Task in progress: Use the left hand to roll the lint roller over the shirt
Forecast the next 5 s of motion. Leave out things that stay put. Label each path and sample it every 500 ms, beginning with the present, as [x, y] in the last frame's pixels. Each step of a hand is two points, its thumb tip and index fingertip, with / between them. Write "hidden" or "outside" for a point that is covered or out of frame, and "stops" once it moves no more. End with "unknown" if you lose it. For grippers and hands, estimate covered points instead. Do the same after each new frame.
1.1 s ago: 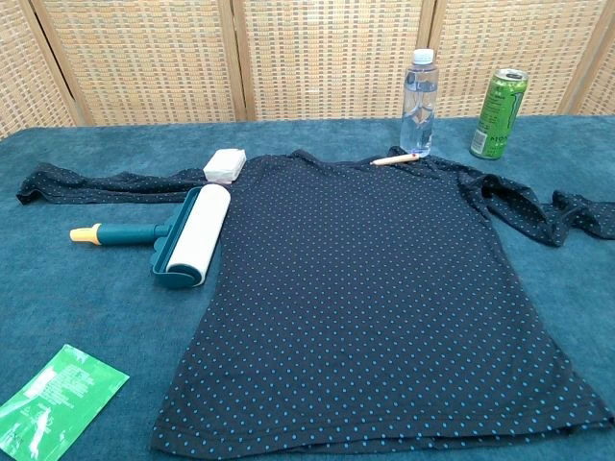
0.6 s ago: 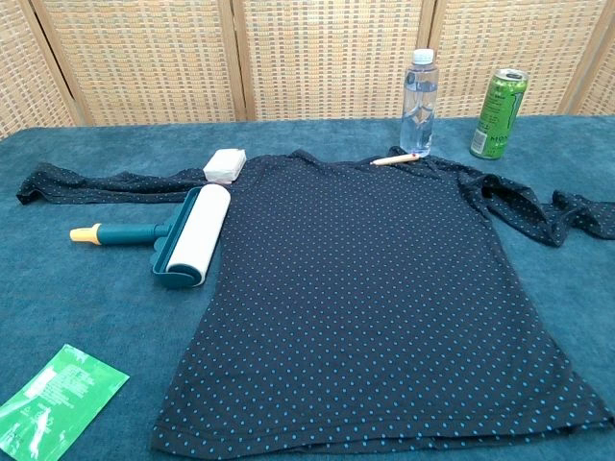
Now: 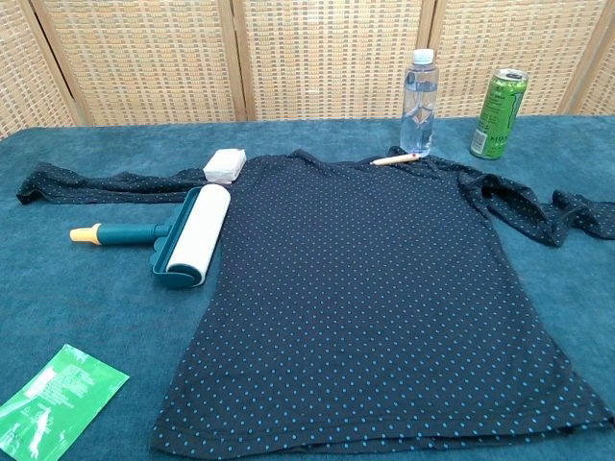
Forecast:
teal lint roller: [174, 235] [174, 235] [174, 235] [174, 235] [174, 235] [178, 231] [184, 225] [208, 185] [225, 193] [242, 222] [289, 238]
left robot hand: outside outside [52, 198]/[62, 160] [75, 204]/[83, 174] [104, 225]/[111, 201] [120, 238]/[126, 215] [134, 242]/[134, 217] [153, 197]/[156, 172] [169, 195]/[174, 170] [187, 220]/[193, 196] [230, 239]/[236, 214]

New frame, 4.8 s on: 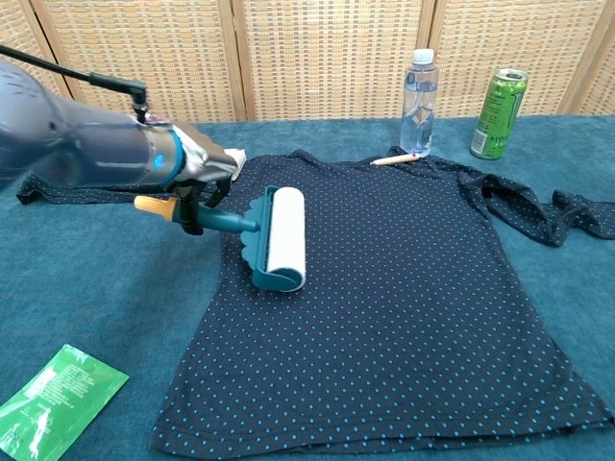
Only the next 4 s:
teal lint roller: [256, 233] [338, 244] [298, 242] [225, 227] [282, 230] [316, 237] [239, 228] [200, 227] [195, 233]
left robot hand: [200, 232]/[206, 208] [276, 249]/[283, 222] [238, 246]/[244, 220] [169, 235]/[176, 210] [222, 242]/[230, 215] [255, 246]/[263, 219] [182, 238]/[187, 211] [141, 228]/[148, 205] [113, 214]/[156, 132]

